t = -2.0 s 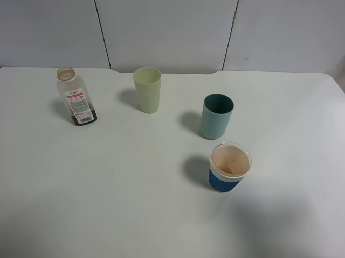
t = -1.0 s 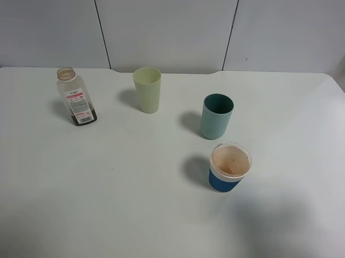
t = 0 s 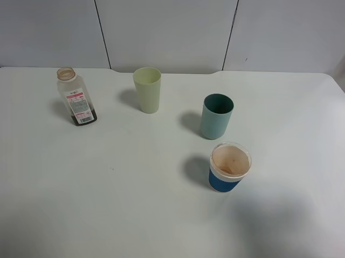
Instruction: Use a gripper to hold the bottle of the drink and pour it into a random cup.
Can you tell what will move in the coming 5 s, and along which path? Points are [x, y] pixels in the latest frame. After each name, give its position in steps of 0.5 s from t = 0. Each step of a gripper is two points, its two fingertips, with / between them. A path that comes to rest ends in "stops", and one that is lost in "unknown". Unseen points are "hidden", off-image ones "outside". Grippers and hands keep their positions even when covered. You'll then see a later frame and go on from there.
black robot gripper: outside outside outside outside outside [15, 96]/[0, 77] [36, 98]/[16, 79] [59, 111]/[40, 95] [65, 126]/[52, 111] [72, 124]/[58, 109] [80, 114]/[66, 99]

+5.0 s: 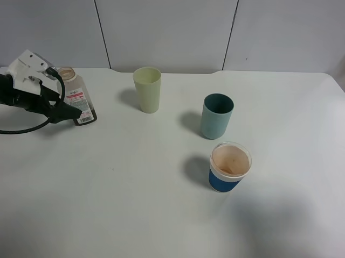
clear plastic drink bottle: [77, 98] [77, 98] [77, 98] [77, 98] [79, 98] [73, 87] [62, 65] [61, 51] [69, 51] [77, 57] [88, 61]
black robot gripper: [81, 113]/[67, 98] [90, 117]/[79, 101] [96, 114]/[85, 98] [97, 115]/[87, 100] [92, 109]/[86, 100] [86, 100]/[80, 91] [76, 78]/[69, 69] [79, 65]/[64, 55] [89, 69]/[68, 55] [97, 82]/[77, 62] [109, 90]/[87, 62]

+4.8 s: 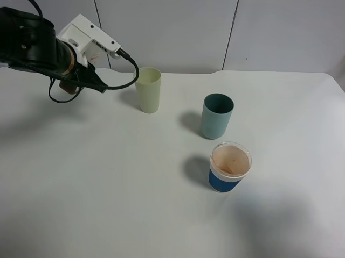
clear plastic drink bottle: [84, 61] [96, 61] [105, 61] [108, 61] [109, 60] [109, 58] [108, 55] [108, 54] [107, 53] [100, 50] [99, 49]
black robot gripper: [105, 89]/[84, 66] [118, 91]/[94, 55] [116, 91]/[94, 43] [111, 89]/[91, 31] [107, 87]/[93, 24] [102, 85]/[94, 19] [98, 82]/[93, 15] [97, 81]/[92, 13] [96, 80]/[91, 12] [88, 77]/[83, 9] [87, 76]/[82, 8]

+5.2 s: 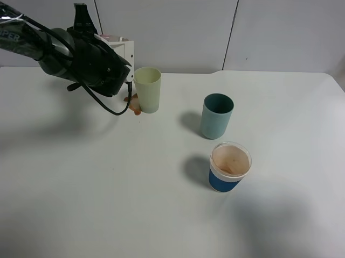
clear plastic drink bottle: [99, 49] [106, 51] [106, 51] [110, 52] [113, 53] [115, 53] [120, 50] [126, 30] [108, 4] [67, 17] [55, 50]
black robot gripper: [86, 76]/[81, 8] [93, 77]/[91, 9] [93, 77]/[92, 9] [95, 77]/[98, 9] [98, 78]/[101, 10] [101, 79]/[103, 10] [108, 78]/[105, 13] [130, 64]/[106, 17] [128, 22]/[104, 10] [85, 33]/[62, 23] [72, 63]/[51, 58]

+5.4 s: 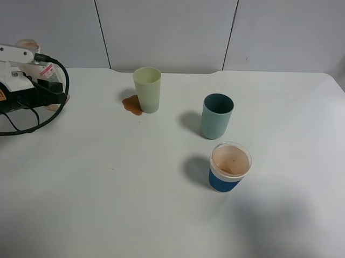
clear plastic drink bottle: [44, 76] [62, 92] [66, 99] [68, 100] [70, 101] [71, 103] stops
black robot gripper: [63, 88]/[42, 85] [78, 105]/[60, 101] [82, 109]/[64, 108] [83, 110]/[66, 109] [85, 111]/[68, 110] [86, 113]/[68, 111] [87, 113]/[65, 109] [90, 112]/[58, 104] [91, 110]/[51, 98] [67, 103]/[23, 96] [10, 72]/[2, 67]

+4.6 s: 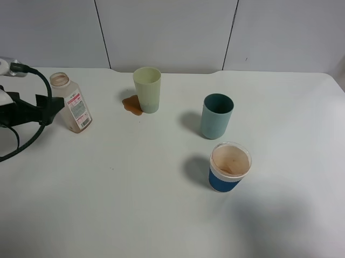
black robot gripper: [64, 102]/[19, 96] [5, 69]/[0, 64] outside outside outside outside outside outside outside outside outside

